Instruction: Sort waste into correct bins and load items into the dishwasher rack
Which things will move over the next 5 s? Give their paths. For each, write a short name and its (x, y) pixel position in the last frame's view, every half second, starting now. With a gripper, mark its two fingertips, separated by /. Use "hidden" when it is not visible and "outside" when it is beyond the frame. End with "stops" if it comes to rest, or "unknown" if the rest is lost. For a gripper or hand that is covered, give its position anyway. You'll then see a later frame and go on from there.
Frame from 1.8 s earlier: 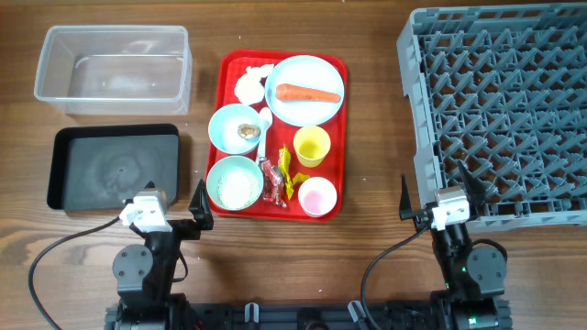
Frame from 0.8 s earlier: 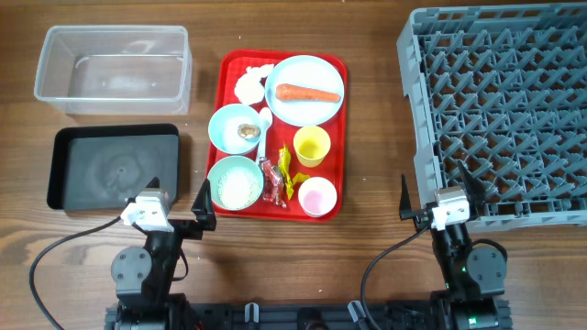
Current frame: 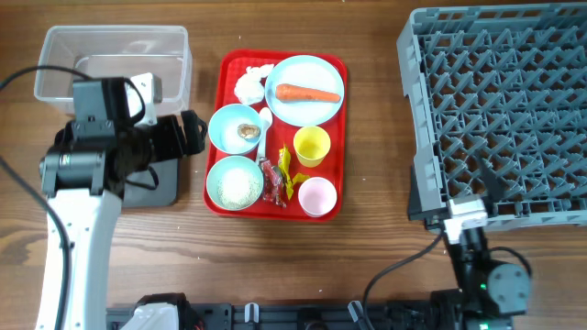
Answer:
light blue bowl: (235, 128) (236, 128) (237, 128) hidden hidden (235, 128) (194, 135) (127, 147) (117, 155) (205, 109) (235, 110)
brown food lump: (248, 131) (248, 131) (248, 131) hidden hidden hidden hidden hidden hidden (103, 196) (103, 196)
white plastic spoon: (263, 136) (263, 136) (263, 136) (263, 136) (266, 136) (273, 138) stops
robot's left gripper: (159, 137)/(205, 128) (160, 128)/(206, 119) (214, 131)/(254, 125) (259, 135)/(272, 136) (266, 129)/(271, 130) (268, 126)/(268, 126) (179, 127)/(179, 127) (120, 141)/(120, 141) (111, 151)/(111, 151) (218, 101)/(218, 101) (251, 123)/(260, 125)
robot's right gripper: (412, 165)/(473, 150) (381, 70)/(429, 38) (361, 87)/(397, 70) (368, 90)/(395, 78) (368, 91)/(395, 79) (369, 91)/(396, 79) (369, 91)/(397, 79) (369, 95)/(397, 83) (369, 94)/(397, 83) (364, 95)/(402, 82) (364, 101)/(402, 88)

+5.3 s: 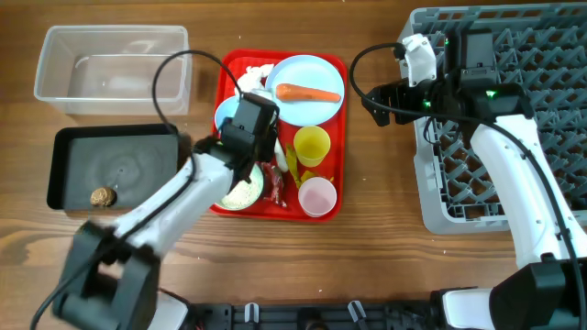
mint green bowl: (235, 182) (235, 182) (233, 185) (216, 166) (199, 147) (130, 133) (128, 128) (147, 131) (206, 149) (231, 176) (232, 179)
white rice: (238, 188) (238, 188) (236, 191) (218, 171) (201, 152) (122, 158) (134, 164) stops
robot's left gripper: (241, 129)/(266, 135) (251, 194)/(265, 196) (255, 193)/(264, 194) (263, 185)/(263, 185) (225, 137)/(225, 137) (131, 120)/(131, 120) (118, 119)/(118, 118) (104, 123)/(104, 123) (253, 150)/(253, 150) (245, 175)/(259, 175) (262, 132)/(292, 136)

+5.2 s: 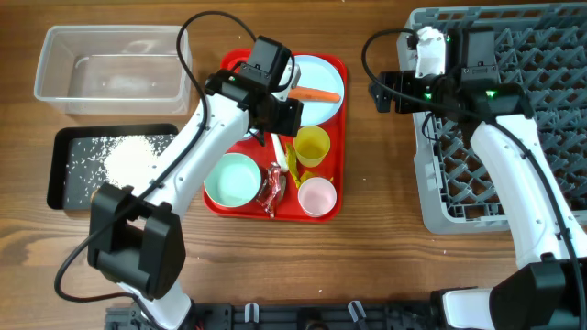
yellow cup: (312, 146) (312, 146) (313, 146) (310, 118) (310, 86) (317, 75) (313, 73) (352, 55) (396, 79) (512, 139) (499, 171)
robot's left gripper: (276, 119)/(299, 124) (291, 130)/(309, 134) (300, 137)/(307, 139) (296, 129)/(296, 129) (299, 75)/(299, 75) (300, 68)/(300, 68) (305, 70)/(305, 70) (309, 72)/(310, 72) (281, 82)/(288, 80) (243, 96)/(253, 94) (240, 96)/(250, 94)
robot's right gripper: (371, 88)/(412, 85) (371, 92)/(412, 91) (371, 93)/(411, 92) (367, 87)/(404, 87) (350, 81)/(356, 68) (323, 93)/(327, 77) (320, 88)/(323, 75) (354, 70)/(358, 59) (393, 83)/(413, 89) (510, 135)/(541, 155) (483, 179)/(510, 198)

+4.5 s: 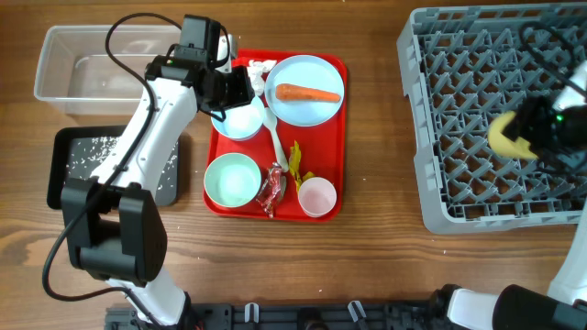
yellow cup: (513, 137) (500, 169) (489, 191) (484, 195) stops
pink cup: (317, 196) (317, 196) (317, 196) (317, 196) (318, 196) (319, 196) (320, 195) (322, 195) (320, 158) (322, 98) (333, 91)
robot's left gripper: (245, 96)/(255, 94) (240, 96)/(250, 94) (239, 98)/(250, 95) (239, 98)/(251, 95) (244, 113)/(261, 111) (304, 179)/(316, 186) (298, 163)/(316, 172) (310, 175)/(320, 181) (310, 175)/(310, 175) (302, 86)/(302, 86) (318, 89)/(318, 89)
robot's right gripper: (503, 130)/(535, 149) (483, 179)/(511, 198) (478, 183)/(504, 202) (470, 179)/(505, 207) (497, 115)/(544, 146) (459, 99)/(507, 120) (459, 97)/(507, 117) (459, 98)/(508, 116) (456, 96)/(503, 114) (400, 83)/(405, 63) (338, 96)/(338, 76)

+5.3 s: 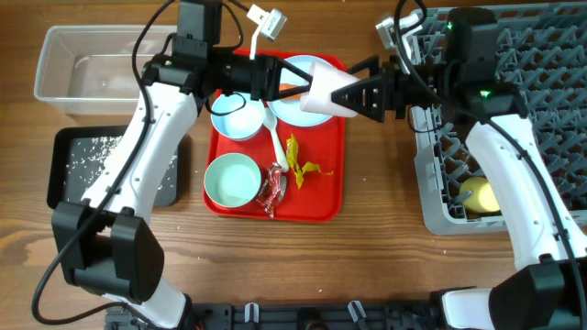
pink cup: (331, 90) (327, 84) (334, 84) (337, 64) (337, 52) (349, 46) (368, 38) (423, 73) (487, 119) (551, 165) (530, 186)
robot's left gripper: (317, 84)/(317, 84) (312, 79)/(312, 79) (314, 71)/(314, 71) (319, 54)/(319, 54) (317, 50)/(317, 50) (317, 50)/(317, 50) (315, 52)/(320, 50) (307, 60)/(315, 56) (256, 92)/(267, 87) (248, 119)/(257, 116) (248, 119)/(256, 117)
robot's right gripper: (332, 96)/(332, 82) (352, 84)/(352, 70) (354, 80)/(352, 64) (372, 72)/(367, 59) (346, 69)/(346, 56) (339, 70)/(338, 58) (363, 59)/(362, 48) (386, 77)/(404, 82) (471, 102)/(501, 116) (542, 156)/(572, 180) (508, 184)/(540, 213)

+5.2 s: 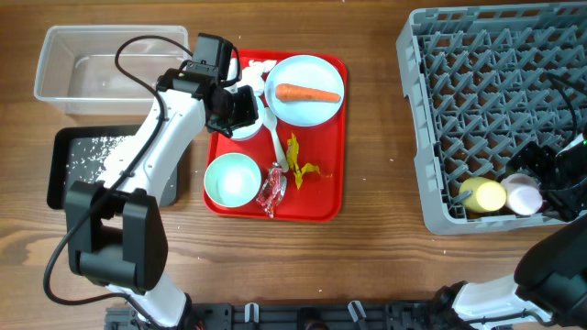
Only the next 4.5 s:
orange carrot: (307, 93) (307, 93) (307, 93) (307, 93) (307, 93) (307, 93) (307, 93) (305, 97) (248, 102) (166, 129)
robot's left gripper: (248, 119)/(256, 117) (248, 120)/(256, 117) (248, 120)/(256, 117) (245, 120)/(258, 117) (255, 91)/(286, 91) (277, 67)/(311, 76) (302, 78)/(324, 97) (303, 96)/(310, 101) (268, 84)/(278, 88) (192, 104)/(203, 104)
robot's right gripper: (507, 178)/(545, 213) (522, 189)/(534, 200) (530, 177)/(546, 192) (530, 119)/(561, 148) (398, 69)/(436, 80) (400, 72)/(440, 82) (403, 82)/(444, 93) (406, 85)/(449, 96) stops

